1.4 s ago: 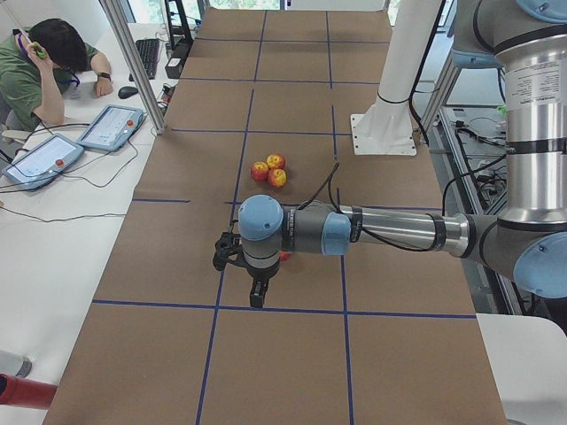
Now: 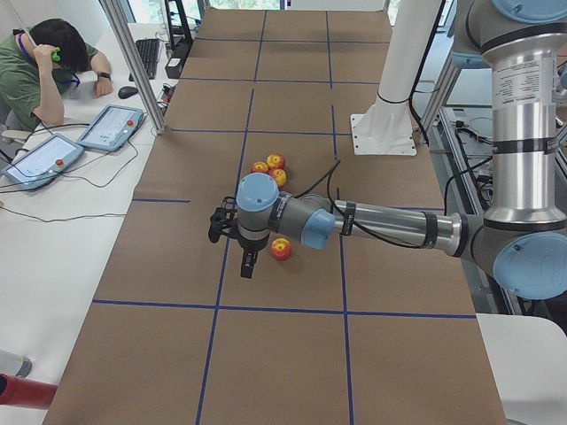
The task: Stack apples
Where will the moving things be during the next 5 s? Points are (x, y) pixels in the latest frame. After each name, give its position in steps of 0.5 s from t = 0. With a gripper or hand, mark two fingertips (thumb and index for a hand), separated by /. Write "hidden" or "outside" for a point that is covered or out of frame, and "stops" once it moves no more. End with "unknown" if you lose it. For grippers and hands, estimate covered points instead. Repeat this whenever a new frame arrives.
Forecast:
red-yellow apple: (281, 250) (281, 250) (281, 250) (281, 250) (281, 250) (281, 250) (281, 248) (281, 246) (278, 212) (274, 175) (272, 162)
metal rod with green handle: (20, 22) (20, 21) (20, 20) (20, 19) (16, 15) (11, 11) (8, 15) (5, 21) (13, 35) (23, 49) (27, 53)
black robot gripper: (246, 277)/(250, 264) (255, 271)/(257, 257) (263, 265)/(265, 251) (271, 259)/(273, 244) (275, 261)/(276, 246) (278, 263)/(279, 248) (280, 261)/(281, 247) (282, 258)/(282, 245) (281, 223)/(280, 212) (280, 185)/(276, 174) (280, 170)/(274, 161)
human hand on the left: (51, 50)/(56, 48) (50, 51)/(57, 51) (50, 52)/(58, 54) (50, 52)/(58, 58) (45, 51)/(54, 58) (40, 51)/(50, 58) (38, 48)/(48, 51) (37, 45)/(46, 43) (57, 52)/(66, 53) (80, 60)/(89, 65) (88, 65)/(97, 71)

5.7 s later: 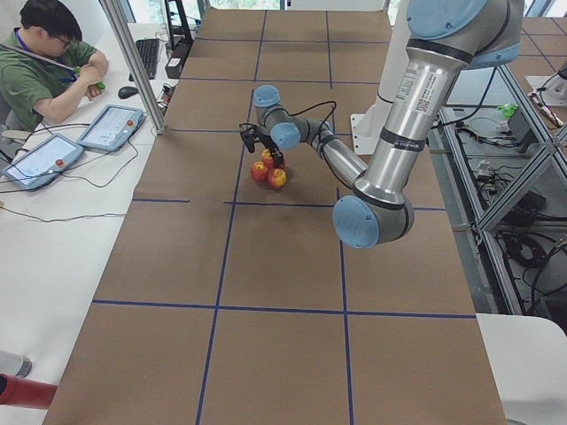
metal rod with green handle: (28, 53) (28, 53) (28, 53) (25, 51) (21, 48) (19, 44) (44, 30) (68, 16) (67, 9) (65, 4) (69, 4)
black robot gripper: (279, 166)/(272, 158) (278, 168)/(271, 160) (278, 167)/(271, 160) (278, 168)/(271, 159) (278, 168)/(271, 159) (277, 168)/(270, 159) (276, 167)/(269, 158) (275, 167)/(269, 156) (255, 174)/(252, 163) (239, 192)/(240, 181) (246, 237)/(248, 225)
human hand on the left: (89, 68)/(99, 75) (91, 68)/(100, 74) (93, 68)/(102, 75) (85, 63)/(94, 68) (74, 56)/(84, 60) (66, 51)/(75, 53) (77, 59)/(87, 62) (89, 66)/(99, 71) (81, 59)/(90, 63) (73, 52)/(81, 56) (75, 53)/(82, 58)
human hand on the right: (86, 92)/(90, 100) (86, 93)/(90, 100) (87, 93)/(90, 100) (87, 93)/(90, 100) (87, 92)/(90, 99) (87, 91)/(90, 98) (87, 75)/(90, 76) (87, 59)/(90, 55) (75, 45)/(75, 40) (66, 33)/(62, 29) (69, 28)/(64, 24)

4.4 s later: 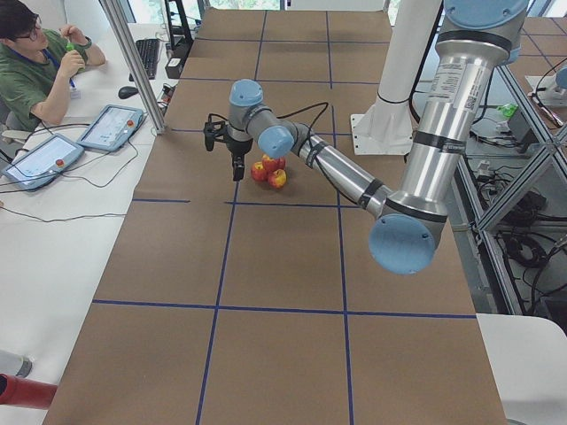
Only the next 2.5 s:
metal rod with green handle: (64, 4) (68, 4) (72, 4) (76, 4) (67, 7) (58, 9)
black robot gripper: (237, 181)/(238, 170) (244, 226)/(246, 214) (251, 272)/(254, 259) (258, 317)/(261, 303) stops
human hand on the left: (73, 51)/(81, 56) (74, 53)/(82, 57) (76, 54)/(84, 59) (78, 55)/(85, 60) (84, 61)/(92, 66) (90, 67)/(98, 72)
human hand on the right: (66, 35)/(61, 30) (68, 30)/(63, 25) (71, 25)/(66, 19) (74, 20)/(68, 14) (66, 15)/(60, 8) (58, 12)/(53, 3)

